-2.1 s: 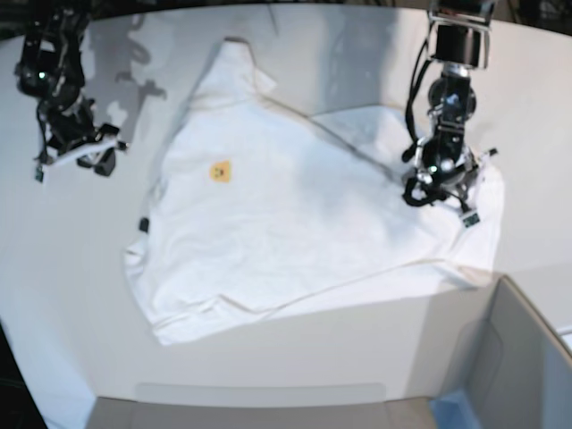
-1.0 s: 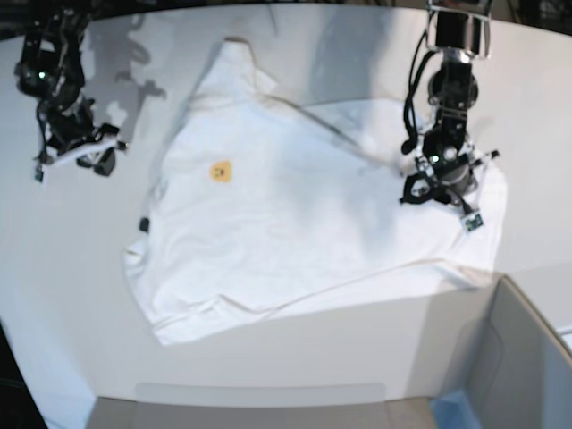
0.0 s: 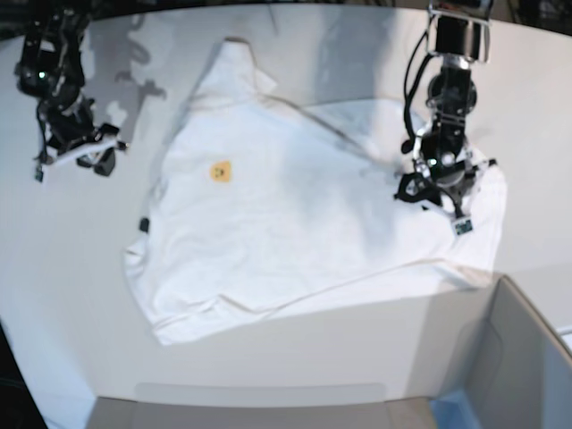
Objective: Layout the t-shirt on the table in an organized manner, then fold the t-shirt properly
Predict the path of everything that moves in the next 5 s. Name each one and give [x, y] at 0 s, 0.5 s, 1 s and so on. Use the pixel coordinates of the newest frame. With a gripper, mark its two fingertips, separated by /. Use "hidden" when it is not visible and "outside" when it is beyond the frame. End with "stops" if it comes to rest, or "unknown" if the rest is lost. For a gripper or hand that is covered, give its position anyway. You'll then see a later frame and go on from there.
white t-shirt: [301, 202] [301, 202] [303, 200] [303, 200] [305, 200] [309, 199] [311, 197] [312, 197] [308, 195] [301, 192] [294, 189]
robot's left gripper: [442, 198]/[426, 202] [447, 192]/[432, 197] [441, 196]/[436, 198] [463, 197]/[459, 199] [437, 182]/[422, 186] [447, 181]/[438, 184] [445, 181]/[440, 182] [445, 181]/[440, 182] [444, 185]/[438, 187] [435, 176]/[429, 178] [435, 169]/[429, 171]
robot's right gripper: [104, 173]/[89, 165] [104, 173]/[89, 165] [104, 173]/[89, 165] [115, 153]/[99, 147] [124, 144]/[108, 139] [161, 123]/[144, 120] [197, 118]/[181, 116] [182, 143]/[168, 136] [169, 152]/[168, 152] [126, 173]/[125, 173] [224, 229]/[222, 230]

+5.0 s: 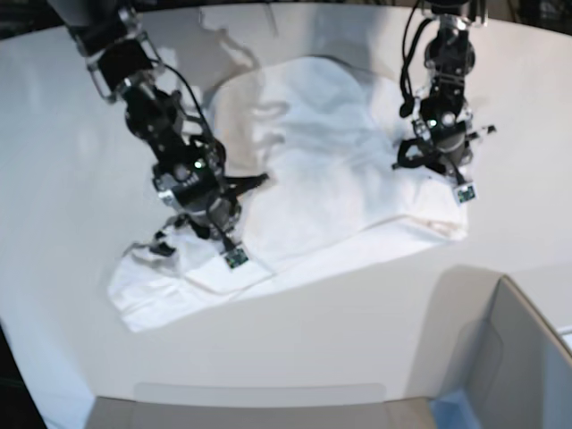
robot's left gripper: [435, 169]/[429, 171] [434, 170]/[428, 171] [432, 169]/[427, 171] [432, 169]/[427, 171] [433, 177]/[425, 180] [374, 125]/[355, 127] [348, 91]/[329, 94] [347, 95]/[328, 98] [355, 89]/[336, 91] [365, 89]/[346, 91] [388, 114]/[369, 116]
robot's right gripper: [224, 229]/[222, 230] [180, 215]/[149, 217] [171, 155]/[147, 152] [173, 167]/[150, 161] [185, 171]/[183, 170] [173, 171]/[172, 171] [166, 170]/[165, 170] stops

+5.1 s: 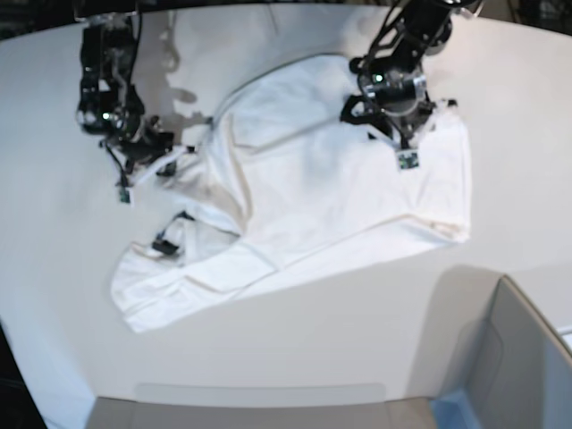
robot's left gripper: [399, 122]/[380, 123] [385, 116]/[365, 118] [393, 114]/[375, 117] [407, 120]/[402, 122] [434, 145]/[433, 145] [458, 151]/[458, 151] [425, 142]/[403, 150] [409, 143]/[386, 149] [430, 135]/[408, 142] [428, 142]/[420, 145] [434, 157]/[428, 159]
robot's right gripper: [165, 170]/[164, 170] [166, 170]/[164, 169] [165, 169]/[164, 169] [163, 169]/[162, 169] [160, 169]/[159, 169] [142, 171]/[141, 171] [144, 171]/[143, 171] [144, 170]/[143, 170] [145, 170]/[143, 169] [144, 170]/[143, 169] [138, 185]/[136, 184]

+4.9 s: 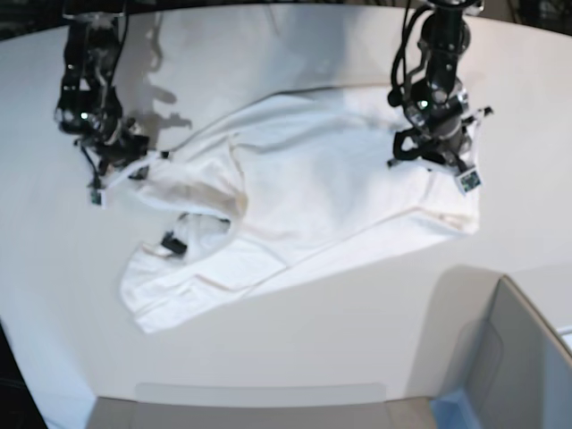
white t-shirt: [299, 192] [299, 191] [299, 191] [299, 195] [299, 201] [313, 249] [335, 304] [396, 301] [494, 253] [465, 315] [483, 288]
robot's left gripper: [434, 159]/[429, 162] [439, 125]/[421, 133] [462, 103]/[441, 111] [418, 90]/[396, 96] [425, 128]/[424, 128] [466, 175]/[465, 176] [531, 273]/[530, 275] outside outside outside outside
robot's right gripper: [139, 176]/[138, 175] [140, 180]/[138, 179] [139, 177]/[138, 177] [140, 177]/[139, 177] [141, 177]/[139, 177] [136, 228]/[135, 228] [144, 376]/[142, 376] outside [145, 405]/[145, 405] [334, 241]/[317, 253] [382, 199]/[369, 217]

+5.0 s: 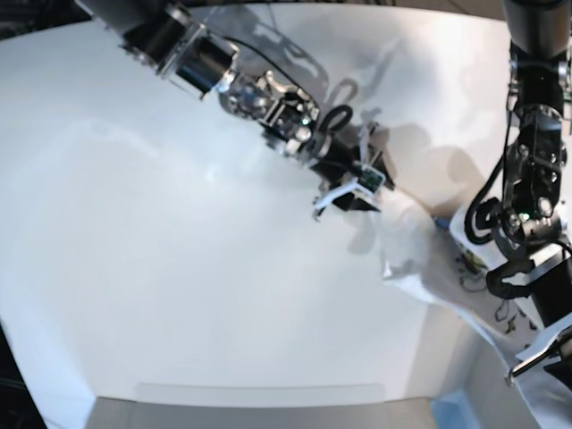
white t-shirt: [483, 288] [481, 288] [480, 287] [478, 288] [474, 291] [472, 283] [472, 261] [473, 239] [470, 230] [469, 226] [468, 225]
robot's left gripper: outside outside outside [547, 423]/[544, 425] [536, 427]/outside [506, 417]/[502, 419] [483, 382]/[478, 383] outside outside outside/[570, 220] outside/[570, 211]
robot's right gripper: [382, 199]/[369, 217] [390, 284]/[374, 302] [411, 264]/[401, 284] [414, 290]/[400, 310] [395, 302]/[380, 321] [400, 272]/[388, 291] [383, 280]/[381, 283] [404, 242]/[404, 243] [368, 217]/[349, 234] [394, 204]/[377, 223] [376, 226]/[376, 226]

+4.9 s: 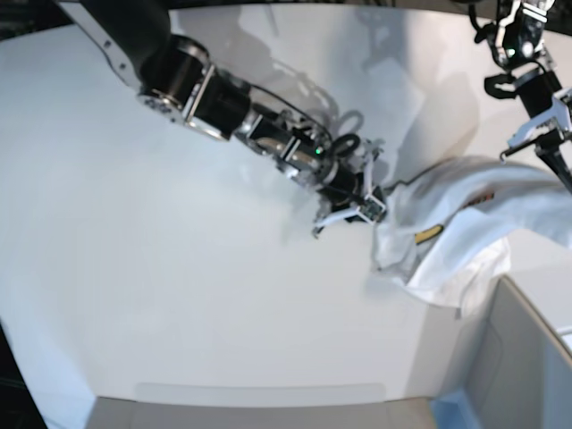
white t-shirt: [469, 224] [463, 226] [351, 218] [214, 208] [89, 186] [89, 186] [157, 198] [196, 196] stops
robot's left gripper: outside/[570, 212] [534, 271]/[528, 274] [481, 261]/[476, 264] [265, 149]/[260, 147] [375, 223]/[370, 222] [380, 219]/[375, 218] [383, 214]/[377, 213] [377, 211]/[372, 210] [353, 223]/[334, 217] [365, 241]/[340, 239] [359, 239]/[336, 234]
robot's right gripper: [370, 224]/[370, 224] [240, 268]/[240, 268] [190, 234]/[190, 234] [180, 241]/[179, 241] [157, 233]/[157, 233] [75, 170]/[75, 170] [238, 212]/[238, 212] [169, 261]/[169, 261] [121, 202]/[98, 192] [83, 142]/[65, 127] [73, 128]/[56, 111]

